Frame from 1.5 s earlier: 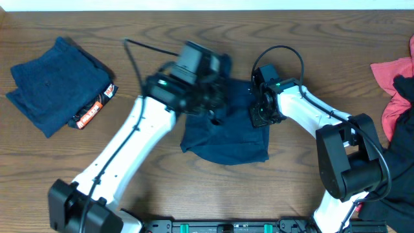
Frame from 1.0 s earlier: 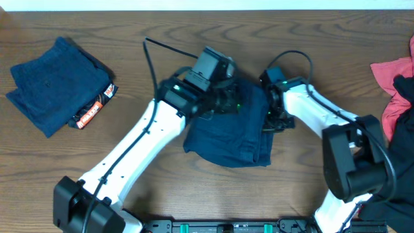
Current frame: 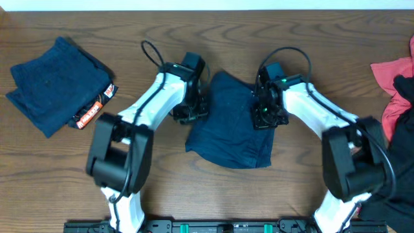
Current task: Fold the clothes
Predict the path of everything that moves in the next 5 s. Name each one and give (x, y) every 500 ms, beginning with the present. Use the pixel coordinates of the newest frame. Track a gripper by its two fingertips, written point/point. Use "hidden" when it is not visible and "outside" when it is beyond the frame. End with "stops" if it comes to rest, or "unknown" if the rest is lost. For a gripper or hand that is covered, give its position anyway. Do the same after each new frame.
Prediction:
navy blue shorts: (231, 122) (232, 124) (232, 126) (233, 128) (226, 120) (226, 118) (209, 108) (169, 80) (128, 53) (79, 66) (73, 76)
robot's left gripper: (195, 124)/(206, 122) (207, 151)/(212, 150) (172, 72)/(191, 69) (187, 113)/(193, 112) (179, 135)/(184, 135) (173, 91)/(200, 90) (190, 101)/(211, 99) (207, 101)/(208, 101) (108, 44)/(109, 44) (40, 66)/(41, 65) (13, 98)/(31, 74)
robot's right gripper: (260, 127)/(260, 127) (270, 82)/(272, 82) (262, 111)/(262, 111) (256, 156)/(256, 156) (271, 115)/(278, 115) (272, 119)/(279, 118) (272, 120)/(280, 120) (274, 123)/(280, 122) (282, 110)/(289, 109) stops

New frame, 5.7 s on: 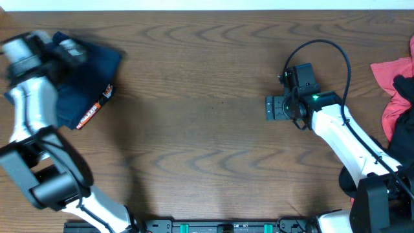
robot's left gripper: (71, 64)/(93, 47) (146, 82)/(173, 78) (134, 98)/(166, 100) (131, 117)/(164, 120) (132, 119)/(165, 122) (133, 120)/(166, 123) (133, 120)/(166, 123) (133, 120)/(166, 123) (133, 120)/(166, 123) (126, 125)/(160, 128) (126, 132)/(159, 135)
robot's right gripper: (267, 106)/(296, 105) (263, 101)/(293, 99) (285, 97)/(318, 98) (300, 122)/(339, 125) (301, 137)/(340, 140) (310, 133)/(346, 136) (305, 128)/(342, 127) stops

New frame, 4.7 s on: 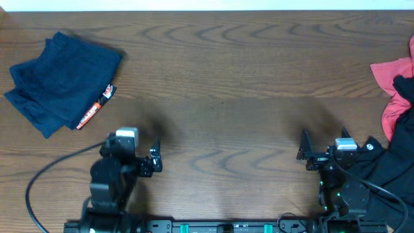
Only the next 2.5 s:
robot's left gripper: (125, 136)/(158, 138) (121, 127)/(156, 130) (118, 131)/(152, 132) stops

